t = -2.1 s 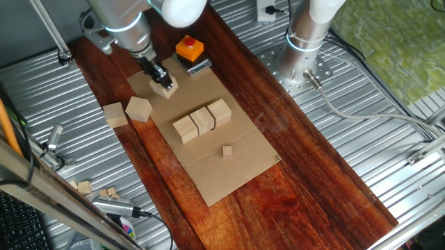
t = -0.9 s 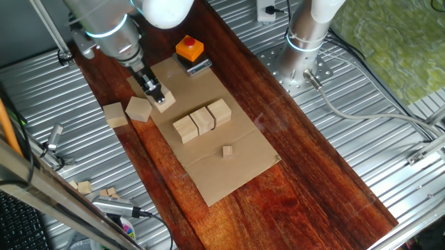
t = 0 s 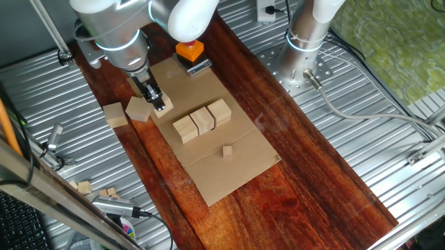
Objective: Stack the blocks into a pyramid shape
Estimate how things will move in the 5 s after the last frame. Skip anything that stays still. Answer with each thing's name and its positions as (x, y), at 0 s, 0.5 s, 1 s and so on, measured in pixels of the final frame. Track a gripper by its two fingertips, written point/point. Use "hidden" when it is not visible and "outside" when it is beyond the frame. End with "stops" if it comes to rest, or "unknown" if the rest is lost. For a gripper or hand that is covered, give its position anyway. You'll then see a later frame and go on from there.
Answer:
large wooden cube: (160, 104) (159, 104) (159, 104) (163, 102) (174, 97) (187, 96) stops
gripper: (161, 108)/(152, 95) (160, 108)/(152, 95) (161, 107)/(152, 94) (161, 107)/(152, 95) (173, 99)/(163, 87) (186, 99)/(178, 86) (192, 99)/(185, 86) stops

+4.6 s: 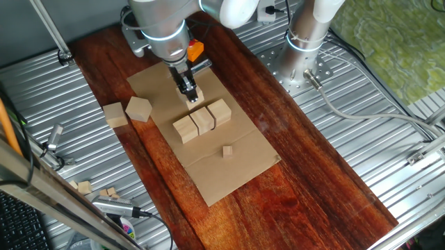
large wooden cube: (190, 96) (190, 96) (200, 93) (207, 96) (207, 102) (208, 106) stops
gripper: (192, 100)/(185, 86) (193, 100)/(186, 86) (206, 96)/(199, 82) (210, 102)/(204, 89) (210, 108)/(203, 94) (210, 111)/(204, 97) stops

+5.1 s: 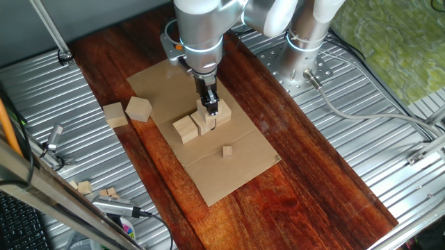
gripper: (211, 114)/(205, 100) (211, 114)/(205, 100) (212, 114)/(205, 100) (213, 115)/(203, 97) (216, 114)/(203, 91) (213, 107)/(201, 86) (204, 95)/(194, 80) (183, 86)/(180, 82) (171, 87)/(171, 87) stops

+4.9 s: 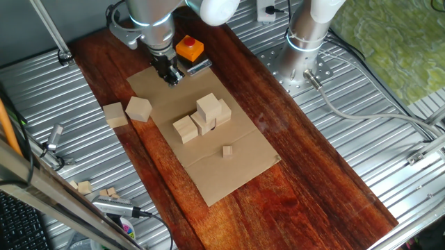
gripper: (172, 86)/(172, 86) (172, 86)/(172, 86) (172, 86)/(172, 86) (172, 86)/(172, 86) (171, 85)/(170, 85) (146, 95)/(139, 93) (143, 106)/(126, 100) (148, 107)/(123, 98) (150, 110)/(126, 100) (148, 111)/(129, 102) (144, 109)/(130, 102)

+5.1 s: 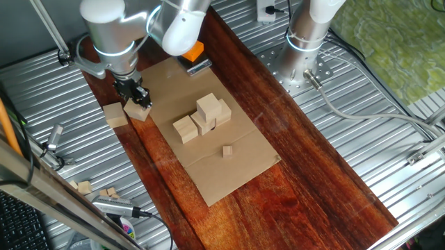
large wooden cube: (138, 108) (137, 102) (141, 95) (146, 94) (146, 94) (146, 94) (147, 94) (146, 94) (146, 94) (153, 96) (167, 100)
gripper: (144, 109)/(130, 102) (143, 103)/(129, 95) (148, 96)/(136, 85) (150, 96)/(140, 83) (150, 96)/(141, 83) (150, 96)/(140, 84) (151, 95)/(140, 84) (152, 94)/(139, 85) (152, 94)/(139, 85) (156, 95)/(145, 84) (173, 101)/(164, 88)

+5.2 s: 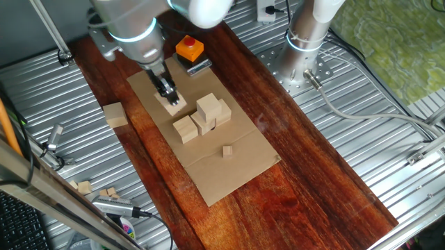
large wooden cube: (170, 101) (178, 107) (184, 112) (184, 115) (185, 117) (187, 117) stops
gripper: (177, 105)/(168, 91) (185, 114)/(177, 100) (188, 115)/(181, 101) (189, 119)/(182, 104) (189, 120)/(182, 106) stops

